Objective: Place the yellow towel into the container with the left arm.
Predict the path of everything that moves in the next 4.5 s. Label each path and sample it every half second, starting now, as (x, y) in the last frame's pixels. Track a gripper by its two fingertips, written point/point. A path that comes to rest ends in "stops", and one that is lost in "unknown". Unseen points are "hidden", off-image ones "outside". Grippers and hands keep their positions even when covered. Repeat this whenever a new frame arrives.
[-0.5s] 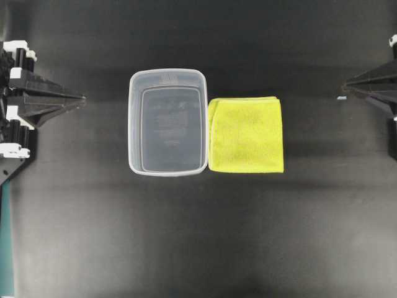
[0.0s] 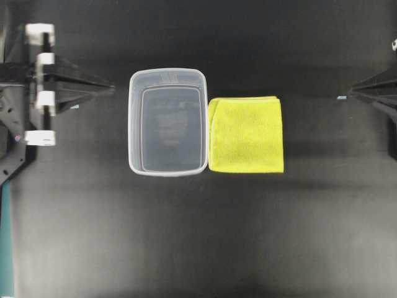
yellow towel: (246, 135) (246, 135) (246, 135) (246, 135) (247, 136) (247, 137) (198, 130) (170, 126) (172, 123) (174, 126)
left gripper: (115, 87)/(115, 90) (170, 86)/(171, 109) (225, 85)/(227, 127) (247, 95)/(249, 135) (246, 112)/(247, 134) (246, 128)/(246, 134) (195, 117)/(195, 123) (166, 113)/(166, 118) (168, 105)/(167, 118) (172, 83)/(171, 133)
right gripper: (349, 91)/(349, 94) (355, 83)/(358, 102) (361, 76)/(368, 110) (364, 73)/(372, 113) (365, 73)/(373, 113) (366, 73)/(375, 113) (366, 74)/(374, 113) (365, 76)/(374, 114) (369, 77)/(379, 117) (371, 86)/(383, 125)

